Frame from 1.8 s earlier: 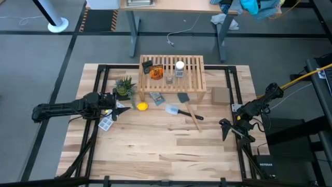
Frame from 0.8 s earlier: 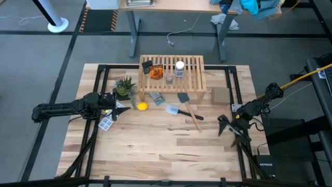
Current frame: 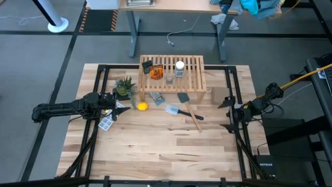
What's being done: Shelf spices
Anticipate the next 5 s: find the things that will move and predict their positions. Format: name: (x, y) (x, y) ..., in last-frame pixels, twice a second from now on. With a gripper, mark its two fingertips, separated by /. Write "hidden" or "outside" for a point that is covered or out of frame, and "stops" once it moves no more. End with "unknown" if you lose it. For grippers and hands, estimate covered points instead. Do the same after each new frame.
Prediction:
robot's left gripper: (130, 100)/(131, 108) (130, 100)/(131, 108) (131, 100)/(131, 107) (130, 99)/(131, 106) (128, 92)/(128, 100) (127, 91)/(127, 99) (127, 91)/(127, 100) stops
robot's right gripper: (218, 124)/(217, 108) (212, 100)/(219, 88) (212, 98)/(220, 87) (213, 101)/(219, 88) (216, 96)/(221, 84) (206, 91)/(212, 79) (186, 79)/(195, 68) (185, 76)/(193, 65) (183, 75)/(188, 64) (177, 75)/(181, 64) (176, 72)/(178, 65)

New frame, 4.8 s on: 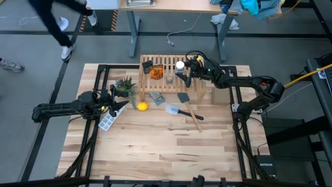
white-capped spice bottle: (179, 69) (179, 69) (180, 83) (181, 97) (164, 111) (150, 118) (144, 118) (144, 119) (143, 120) stops
robot's right gripper: (175, 73)/(179, 63) (176, 71)/(178, 65) (182, 66)/(184, 60) (177, 102)/(175, 94) (162, 122)/(162, 115) (143, 125)/(144, 118) (142, 121)/(142, 114) (141, 121)/(142, 115) (139, 124)/(141, 116) (135, 127)/(135, 118) (134, 123)/(134, 114)

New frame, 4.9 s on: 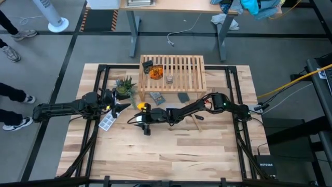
robot's right gripper: (134, 124)/(135, 115) (135, 125)/(135, 115) (147, 120)/(146, 109) (162, 99)/(163, 88) (182, 86)/(184, 76) (180, 85)/(184, 75) (180, 90)/(182, 81) (176, 86)/(179, 78) (169, 85)/(173, 76) (164, 84)/(167, 76) (164, 83)/(167, 77)

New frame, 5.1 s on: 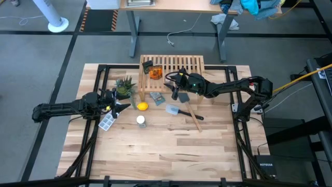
small clear spice jar: (169, 80) (168, 94) (167, 116) (162, 122) (152, 126) stops
robot's right gripper: (164, 83)/(167, 77) (165, 98)/(167, 91) (164, 120)/(166, 113) (158, 125)/(160, 119) (148, 130)/(150, 124) (148, 128)/(151, 120) (146, 129)/(149, 119) (146, 126)/(148, 116) (150, 120)/(153, 109) (167, 96)/(173, 87) (181, 92)/(186, 82)

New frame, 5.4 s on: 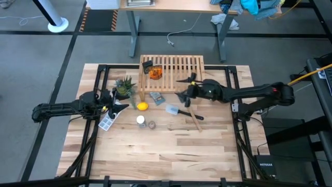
orange seasoning packet: (156, 72) (156, 72) (156, 72) (156, 72) (156, 72) (156, 73) (156, 74) (159, 76) (168, 88) (168, 101) (165, 111)
robot's right gripper: (174, 92)/(177, 81) (173, 80)/(177, 69) (172, 81)/(176, 71) (173, 82)/(176, 72) (172, 75)/(175, 65) (162, 77)/(163, 67) (157, 77)/(157, 71) (159, 76)/(159, 75) (167, 89)/(167, 88) (171, 104)/(171, 103) (166, 111)/(166, 110)

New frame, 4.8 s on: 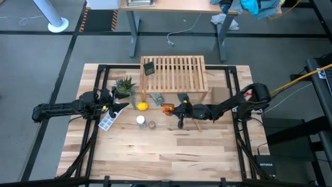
orange seasoning packet: (168, 109) (162, 113) (159, 116) (159, 117) stops
robot's right gripper: (168, 110)/(169, 109) (163, 115)/(163, 114) (160, 117)/(160, 115) (160, 118)/(160, 116) (158, 120)/(158, 118) (158, 119)/(158, 118) (158, 119)/(158, 117) (158, 119)/(158, 117) (158, 119)/(158, 116) (158, 119)/(160, 110) (166, 113)/(169, 104)

